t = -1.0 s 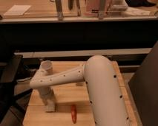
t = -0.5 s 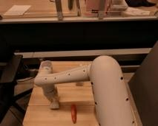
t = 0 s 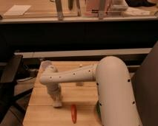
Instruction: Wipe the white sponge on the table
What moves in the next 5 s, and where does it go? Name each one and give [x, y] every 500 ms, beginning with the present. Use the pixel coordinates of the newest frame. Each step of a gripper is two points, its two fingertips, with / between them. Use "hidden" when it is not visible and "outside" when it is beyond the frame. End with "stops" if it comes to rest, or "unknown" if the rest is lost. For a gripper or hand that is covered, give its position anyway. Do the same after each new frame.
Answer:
white sponge: [58, 104] [60, 102] [61, 99] [62, 99] [62, 98] [61, 98] [60, 98] [60, 98] [61, 98] stops
robot's right gripper: [58, 101]/[56, 101] [59, 99]/[58, 99] [61, 96]/[59, 96] [62, 96]/[60, 96] [61, 95]/[60, 96] [61, 95]/[59, 96] [60, 95]/[59, 96] [59, 95]/[58, 96] [60, 95]/[58, 96] stops

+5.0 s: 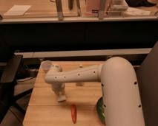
robot's right gripper: [61, 95]/[59, 96] [60, 95]/[59, 96] [62, 95]/[60, 96] [63, 96]/[62, 97] [63, 97]/[61, 98] [62, 98]/[60, 99] [61, 98]/[59, 99] [60, 98]/[58, 99] [60, 98]/[58, 99] stops

